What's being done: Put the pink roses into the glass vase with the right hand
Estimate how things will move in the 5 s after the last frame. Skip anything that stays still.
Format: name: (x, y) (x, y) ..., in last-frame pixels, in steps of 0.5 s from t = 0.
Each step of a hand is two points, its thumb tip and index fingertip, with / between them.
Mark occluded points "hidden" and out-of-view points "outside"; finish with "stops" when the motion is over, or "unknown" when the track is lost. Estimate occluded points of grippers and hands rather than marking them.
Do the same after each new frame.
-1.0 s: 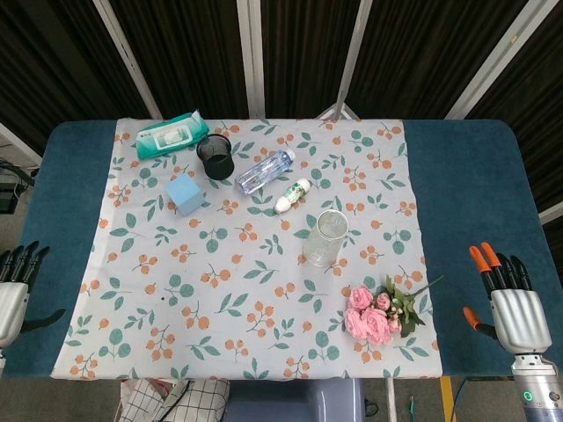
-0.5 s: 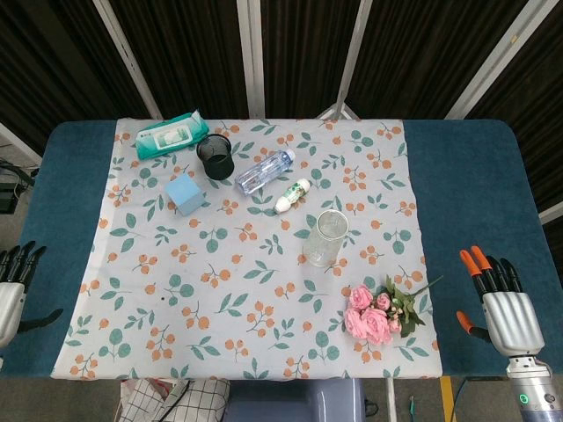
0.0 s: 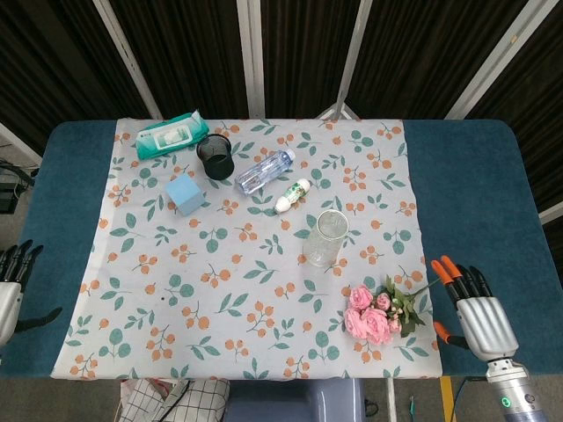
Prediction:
pink rose bouquet: (383, 312) (383, 312) (381, 314) (388, 307) (410, 260) (447, 193) (415, 186) (381, 187) (361, 195) (354, 201) (347, 200)
right robot hand: (435, 324)/(434, 262) (386, 335)/(378, 277) (369, 335)/(359, 289) (375, 322)/(368, 285) (409, 270)/(407, 234) (446, 206)/(455, 166) (415, 193)/(422, 158) (382, 194)/(389, 158) (363, 200)/(369, 167) (356, 203)/(361, 173) (347, 202)/(353, 174)

